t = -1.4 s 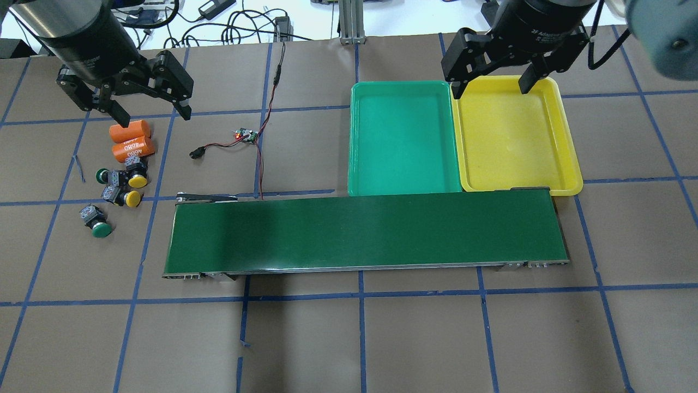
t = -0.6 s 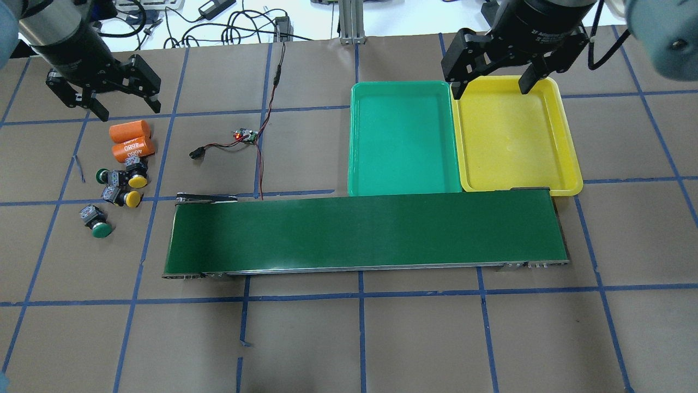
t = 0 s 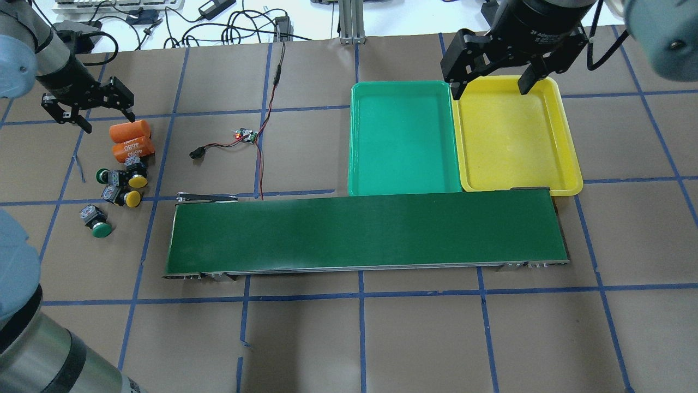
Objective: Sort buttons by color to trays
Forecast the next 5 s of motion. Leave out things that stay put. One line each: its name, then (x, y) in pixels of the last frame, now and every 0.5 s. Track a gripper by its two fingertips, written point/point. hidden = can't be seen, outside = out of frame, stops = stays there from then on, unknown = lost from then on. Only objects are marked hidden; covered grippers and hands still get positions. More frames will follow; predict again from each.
orange cylinder marked 4680: (133, 148) (133, 148) (133, 148) (133, 148) (133, 147) (132, 145) (134, 142) (167, 160) (198, 203) (208, 227) (220, 230)
robot's left gripper: (92, 130)/(131, 120) (95, 141)/(132, 132) (105, 142)/(140, 136) (108, 144)/(143, 136) (112, 148)/(146, 140) (115, 153)/(148, 145) (118, 147)/(150, 139) (147, 159)/(184, 155) (181, 207)/(219, 207) (188, 228)/(228, 229) (178, 204)/(220, 204)

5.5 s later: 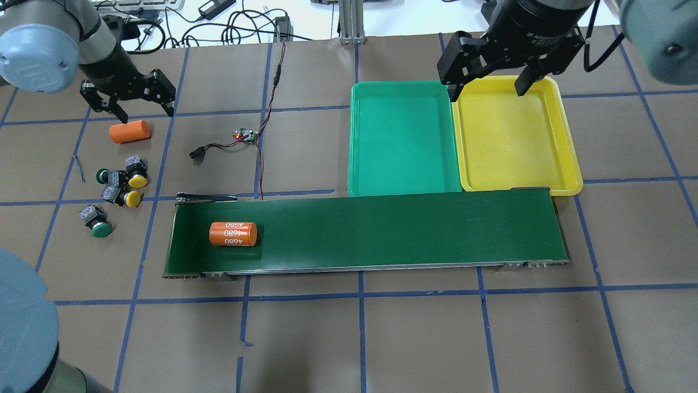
orange cylinder marked 4680: (233, 234) (241, 233) (247, 233) (256, 233) (266, 233) (274, 232) (278, 231) (285, 231) (293, 231) (302, 231) (311, 231)
plain orange cylinder: (130, 131) (130, 131) (130, 131) (130, 131) (131, 132) (132, 126) (145, 127) (183, 167) (210, 217) (220, 229) (226, 229)
robot's left gripper: (130, 123)/(172, 117) (93, 115)/(131, 109) (99, 122)/(134, 117) (107, 127)/(141, 122) (114, 136)/(147, 130) (118, 134)/(149, 130) (145, 144)/(181, 143) (187, 201)/(225, 204) (200, 233)/(238, 233) (191, 223)/(233, 222) (140, 179)/(180, 180)

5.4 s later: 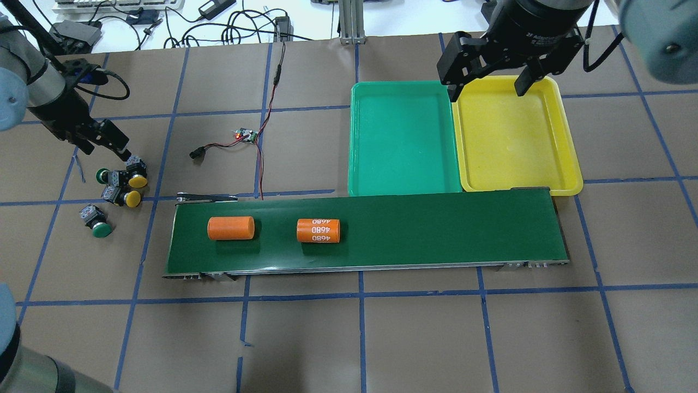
orange cylinder marked 4680: (318, 230) (326, 230) (334, 230) (341, 229) (346, 229) (355, 229) (366, 229) (373, 228) (381, 228) (389, 227) (400, 227)
plain orange cylinder: (231, 228) (239, 229) (246, 230) (253, 230) (259, 230) (267, 230) (277, 229) (285, 229) (293, 228) (300, 228) (309, 228)
green push button: (111, 177) (111, 177) (111, 177) (111, 177) (113, 178) (114, 179) (116, 179) (117, 177) (118, 168) (141, 179) (200, 220)
robot's left gripper: (93, 153)/(127, 158) (78, 151)/(103, 158) (89, 159)/(111, 167) (97, 170)/(119, 175) (101, 173)/(122, 177) (96, 169)/(119, 173) (105, 178)/(127, 181) (107, 181)/(127, 183) (109, 170)/(133, 173) (144, 197)/(175, 193) (196, 239)/(230, 230)

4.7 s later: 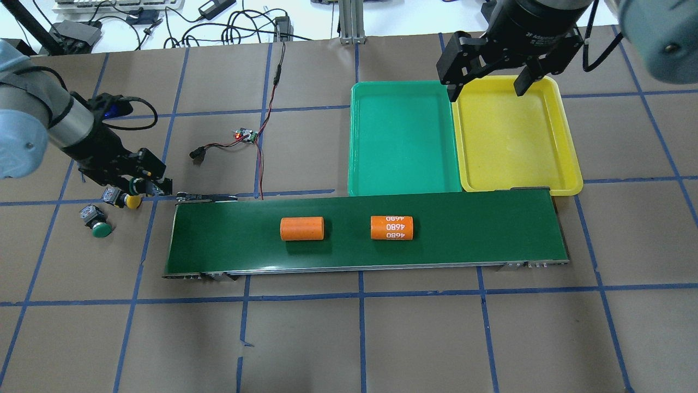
orange cylinder marked 4680: (392, 227) (404, 227) (415, 227) (423, 226) (432, 226) (441, 226) (450, 225) (459, 225) (468, 225) (477, 224) (485, 224)
plain orange cylinder: (302, 228) (314, 228) (324, 228) (333, 227) (341, 227) (350, 227) (360, 226) (368, 226) (377, 226) (386, 225) (393, 225)
green push button: (152, 186) (208, 224) (226, 230) (234, 230) (243, 230) (251, 229) (260, 229) (269, 228) (277, 228) (286, 228) (293, 228)
yellow push button: (142, 169) hidden hidden (142, 169) (142, 169) (142, 169) (142, 169) (142, 169) (142, 169) (139, 169) (155, 182)
robot's left gripper: (168, 214)/(201, 207) (202, 243)/(236, 234) (192, 222)/(232, 213) (148, 170)/(187, 170) (120, 137)/(148, 150) (124, 148)/(140, 170) (131, 156)/(146, 179) (132, 157)/(146, 180) (133, 163)/(147, 179) (125, 167)/(146, 177) (137, 186)/(167, 184)

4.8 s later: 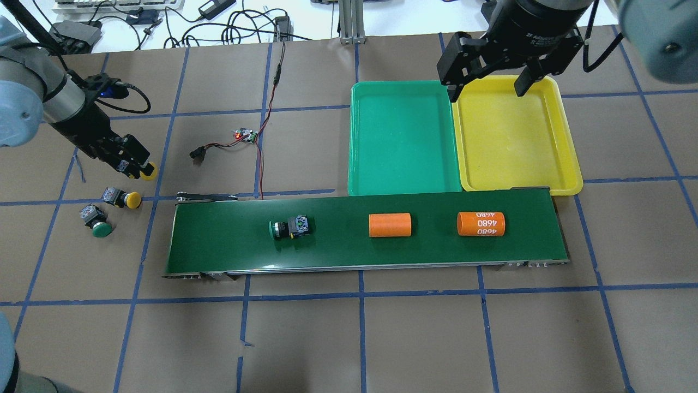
orange cylinder marked 4680: (481, 224) (492, 224) (501, 224) (509, 223) (517, 223) (526, 223) (534, 222) (542, 222) (551, 222) (573, 229) (607, 248)
plain orange cylinder: (389, 225) (400, 225) (409, 225) (417, 225) (425, 224) (433, 224) (442, 223) (450, 223) (457, 223) (467, 222) (477, 222)
green push button: (289, 228) (300, 227) (309, 227) (316, 227) (324, 226) (332, 226) (340, 226) (348, 226) (356, 225) (365, 225) (375, 225)
yellow push button: (137, 169) (187, 206) (220, 230) (228, 231) (236, 231) (244, 231) (253, 231) (260, 231) (268, 230) (277, 230) (287, 230)
robot's left gripper: (128, 175)/(155, 175) (170, 210)/(203, 206) (204, 234)/(238, 228) (195, 221)/(237, 212) (147, 171)/(190, 167) (99, 165)/(139, 164) (100, 182)/(134, 183) (105, 192)/(136, 195) stops
robot's right gripper: (454, 96)/(515, 92) (454, 96)/(515, 92) (453, 96)/(514, 91) (452, 96)/(512, 92) (451, 96)/(512, 92) (456, 98)/(517, 94) (464, 132)/(520, 123) (454, 140)/(502, 131) (454, 151)/(492, 131) (466, 164)/(485, 131) (473, 190)/(480, 152)

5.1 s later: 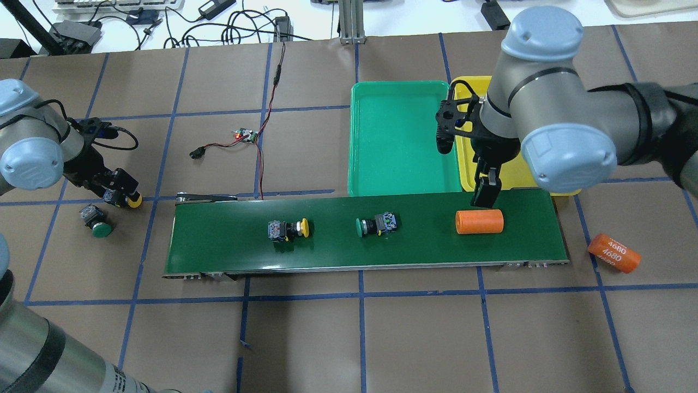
plain orange cylinder: (479, 222) (487, 222) (494, 222) (501, 221) (509, 221) (518, 221) (525, 221) (531, 221) (538, 221) hidden hidden
green push button: (376, 225) (384, 225) (391, 224) (397, 224) (406, 224) (414, 223) (421, 223) (429, 223) (438, 223) (446, 222) (452, 222)
yellow push button: (289, 229) (296, 229) (302, 229) (309, 229) (317, 229) (326, 228) (333, 228) (341, 228) (349, 227) (357, 227) (363, 227)
yellow push button: (123, 198) (124, 195) (137, 189) (198, 209) (232, 225) (240, 228) (247, 228) (254, 228) (263, 228) (271, 227) (277, 227)
robot's left gripper: (105, 195)/(136, 198) (111, 194)/(138, 197) (129, 188)/(159, 188) (197, 217)/(231, 214) (213, 227)/(251, 223) (177, 197)/(219, 192) (113, 186)/(151, 188) (84, 208)/(113, 219) (83, 204)/(105, 225) stops
robot's right gripper: (475, 201)/(479, 162) (483, 241)/(475, 199) (490, 243)/(481, 201) (492, 244)/(482, 203) (491, 246)/(481, 206) (489, 245)/(480, 205) (489, 245)/(479, 205) (488, 245)/(479, 205) (486, 241)/(477, 201) stops

